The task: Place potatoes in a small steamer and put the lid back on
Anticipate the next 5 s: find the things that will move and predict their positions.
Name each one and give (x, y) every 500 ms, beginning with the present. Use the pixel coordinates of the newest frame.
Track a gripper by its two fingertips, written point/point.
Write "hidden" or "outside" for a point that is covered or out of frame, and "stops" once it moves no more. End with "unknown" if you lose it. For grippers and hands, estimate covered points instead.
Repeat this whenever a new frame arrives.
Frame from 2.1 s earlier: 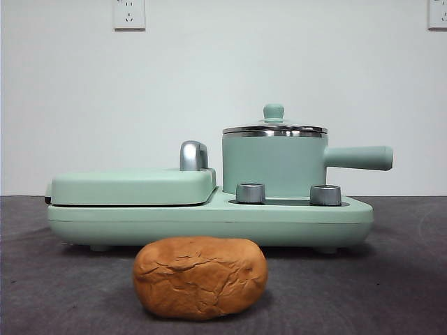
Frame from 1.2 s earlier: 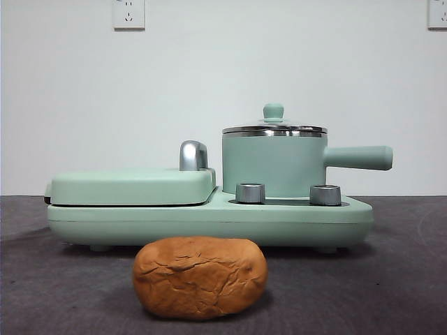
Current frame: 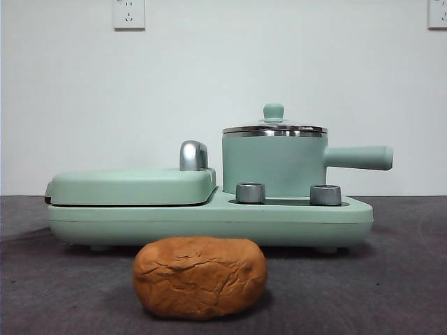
glass pot lid with green knob: (275, 124) (275, 124) (275, 124) (275, 124) (275, 124) (275, 124) (275, 124) (275, 123) (273, 118) (258, 84) (202, 37)
left gripper: outside outside outside (172, 39)/(192, 27) (213, 59)/(236, 48) (254, 86)/(279, 77) (267, 106)/(290, 101) (274, 119)/(291, 116) (282, 111)/(289, 108) (267, 71)/(275, 68) (215, 24)/(225, 19)

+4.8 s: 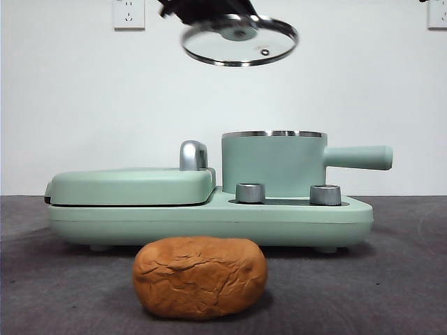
glass pot lid with green knob: (240, 39) (156, 33) (71, 54) (42, 38) (40, 34) (40, 34) (40, 33) (43, 30) stops
brown potato: (200, 278) (200, 278) (200, 278) (200, 278) (200, 278) (203, 280) (242, 196) (293, 82) (291, 93) hidden hidden
left gripper: (248, 23)/(257, 19) (174, 24)/(186, 19) (88, 49)/(98, 44) (57, 29)/(66, 22) (54, 23)/(64, 16) (54, 23)/(64, 16) (55, 22)/(65, 15) (57, 19)/(67, 13) stops
right gripper: outside outside (323, 16)/(335, 36) (264, 108)/(276, 118) (223, 223)/(239, 216) (219, 266)/(235, 251) (249, 191)/(274, 181) (289, 72)/(325, 71) (285, 85)/(318, 83) (272, 127)/(297, 125) (266, 142)/(290, 141)

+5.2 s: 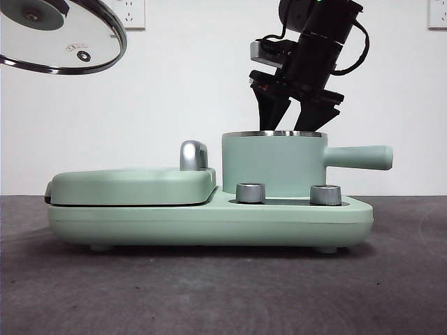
glass pot lid with green knob: (45, 27) (43, 29) (45, 36) (85, 44) (170, 76) (230, 96) (256, 106) (270, 118) (274, 120) stops
left gripper: (59, 17)/(68, 11) (57, 19)/(67, 13) (60, 27)/(69, 20) (105, 38)/(116, 31) (183, 67)/(193, 60) (240, 85)/(249, 80) (265, 98)/(273, 95) (277, 113)/(285, 110) (282, 116)/(290, 113) (284, 118)/(292, 114) (281, 120)/(290, 117)
right gripper: (264, 142)/(291, 142) (269, 38)/(301, 48) (328, 79)/(367, 86) (381, 87)/(422, 96) (394, 82)/(437, 94) stops

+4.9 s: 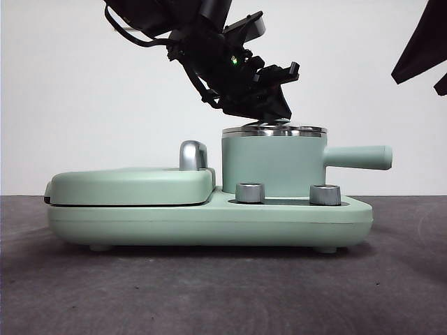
left gripper: (282, 119)/(291, 117) (275, 120)/(290, 116) (250, 93)/(271, 88) (206, 68)/(228, 57) (147, 73)/(172, 57) (90, 77)/(117, 59) (75, 72)/(89, 61) (77, 63)/(81, 56) (72, 56)/(77, 49) outside outside
right gripper: (395, 82)/(437, 93) (395, 82)/(437, 93) (394, 82)/(437, 93) (379, 88)/(421, 99) (342, 104)/(383, 113) (309, 90)/(349, 101) (302, 74)/(321, 83) (303, 70)/(309, 77) stops

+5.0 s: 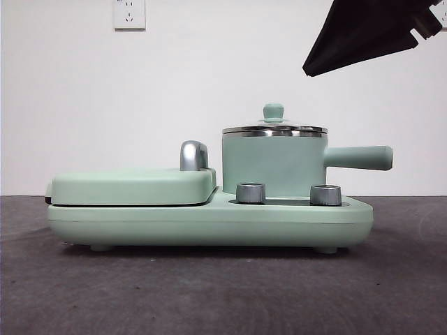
right gripper: (304, 69)/(310, 75) (306, 69)/(312, 75) (401, 66)/(406, 71) outside outside outside outside outside outside outside outside

